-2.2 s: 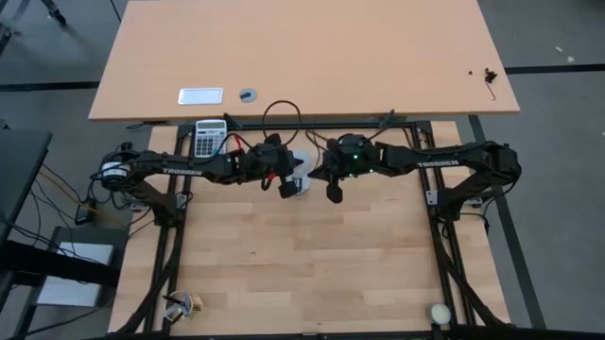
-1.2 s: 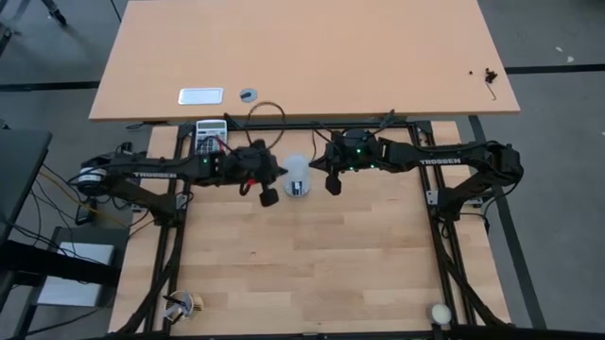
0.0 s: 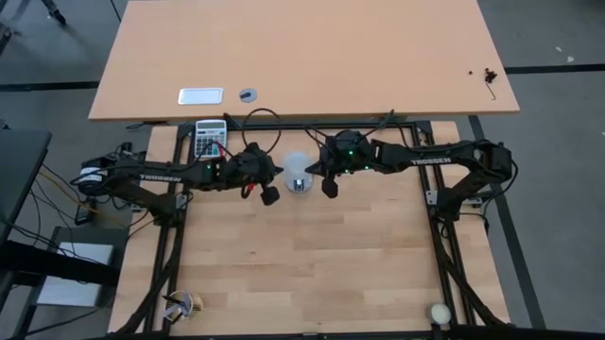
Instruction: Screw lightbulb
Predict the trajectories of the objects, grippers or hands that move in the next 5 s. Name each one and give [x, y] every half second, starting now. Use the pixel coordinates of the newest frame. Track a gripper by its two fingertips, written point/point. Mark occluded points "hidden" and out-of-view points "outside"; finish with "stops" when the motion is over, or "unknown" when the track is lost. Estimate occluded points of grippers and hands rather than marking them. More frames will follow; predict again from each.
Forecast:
robot's left gripper: [283, 169]/[283, 169] [280, 163]/[280, 163] [285, 178]/[285, 178] [286, 174]/[286, 174] [283, 161]/[283, 161] [273, 162]/[273, 162] [280, 173]/[280, 173] stops
robot's right gripper: [306, 172]/[306, 172] [307, 162]/[307, 161] [307, 159]/[307, 158] [308, 162]/[308, 162] [307, 170]/[307, 169] [306, 157]/[306, 156] [306, 158]/[306, 157] [304, 161]/[305, 161] [307, 153]/[308, 152] [302, 148]/[302, 147] [300, 156]/[300, 155]

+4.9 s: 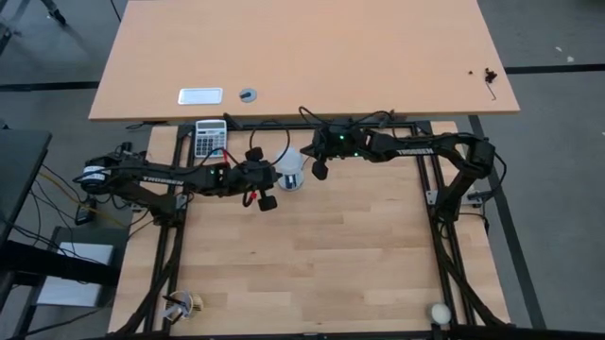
robot's left gripper: [282, 173]/[282, 173] [277, 168]/[277, 168] [276, 178]/[276, 178] [271, 167]/[271, 167] [287, 169]/[287, 169] [295, 187]/[295, 187] [300, 198]/[300, 198] [298, 196]/[298, 196] [294, 192]/[294, 192] [290, 189]/[290, 189] [289, 186]/[289, 186]
robot's right gripper: [300, 154]/[300, 154] [302, 170]/[302, 170] [318, 172]/[318, 171] [319, 177]/[319, 177] [321, 180]/[321, 180] [320, 187]/[320, 186] [319, 196]/[319, 195] [319, 196]/[319, 195] [319, 196]/[320, 195] [312, 186]/[312, 186] [311, 155]/[311, 155]

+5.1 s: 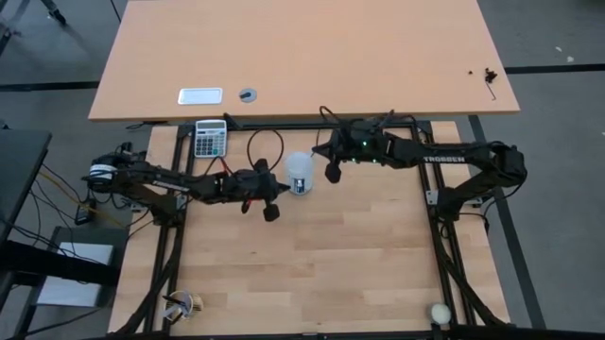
robot's left gripper: [290, 187]/[290, 187] [294, 186]/[294, 186] [293, 177]/[293, 177] [288, 171]/[288, 171] [274, 160]/[274, 160] [277, 157]/[277, 157] [292, 160]/[292, 160] stops
robot's right gripper: [313, 150]/[313, 150] [306, 148]/[306, 148] [305, 155]/[306, 155] [310, 161]/[310, 161] [312, 163]/[312, 163] [309, 159]/[309, 159] [308, 157]/[308, 157] [304, 174]/[304, 173] [309, 155]/[309, 154] [307, 158]/[307, 158] [309, 149]/[309, 149]

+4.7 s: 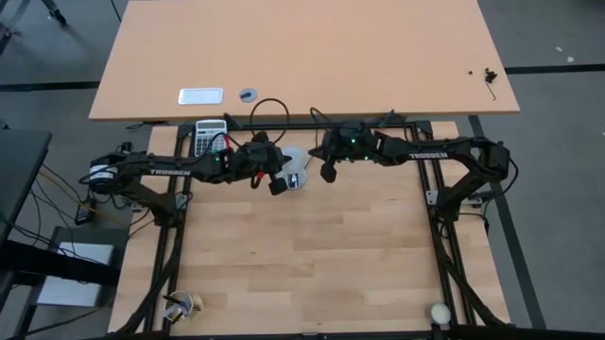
robot's right gripper: [309, 153]/[309, 153] [309, 150]/[309, 150] [309, 153]/[309, 153] [305, 158]/[305, 158] [302, 171]/[302, 171] [303, 160]/[303, 160] [302, 162]/[302, 162] [302, 166]/[302, 166] [306, 156]/[306, 156] [305, 160]/[306, 159] [301, 163]/[302, 163]

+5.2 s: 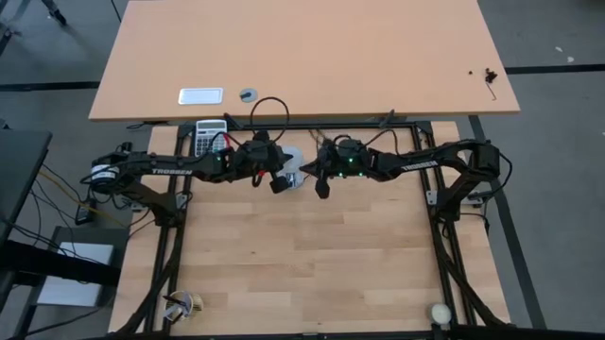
robot's left gripper: [291, 157]/[291, 157] [292, 156]/[292, 156] [294, 154]/[294, 154] [295, 150]/[295, 150] [295, 147]/[295, 147] [290, 143]/[290, 143] [287, 141]/[287, 141] [289, 144]/[289, 144] [292, 148]/[292, 148] [288, 161]/[288, 161] [277, 169]/[277, 169]
robot's right gripper: [300, 169]/[300, 169] [298, 178]/[298, 177] [299, 178]/[299, 178] [299, 178]/[299, 177] [301, 176]/[301, 176] [305, 176]/[305, 176] [306, 179]/[306, 179] [307, 181]/[307, 180] [311, 183]/[311, 183] [311, 186]/[311, 186] [316, 189]/[316, 188]

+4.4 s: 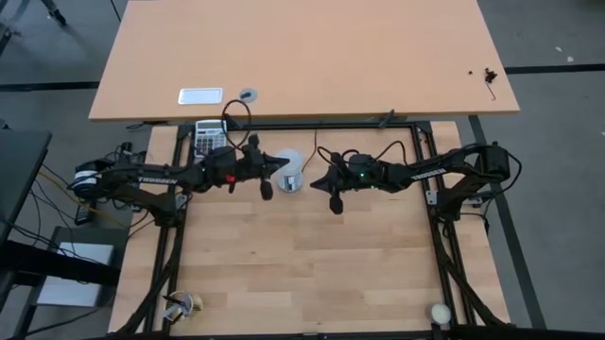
white lightbulb: [288, 163] [288, 163] [287, 163] [288, 163] [288, 163] [295, 166] [311, 174] stops
round white lamp socket: [290, 180] [290, 180] [290, 180] [290, 180] [290, 180] [296, 183] [310, 190] stops
robot's left gripper: [289, 159]/[289, 159] [279, 167]/[279, 167] [270, 168]/[270, 168] [273, 163]/[273, 163] [278, 158]/[278, 158] [286, 167]/[286, 167] [294, 189]/[294, 189] [297, 198]/[297, 198] [296, 192]/[296, 192] [291, 178]/[291, 178] [295, 173]/[295, 173]
robot's right gripper: [311, 185]/[311, 184] [314, 189]/[314, 189] [319, 187]/[319, 186] [318, 184]/[318, 184] [318, 177]/[318, 176] [319, 174]/[319, 174] [319, 176]/[319, 176] [319, 181]/[319, 181] stops

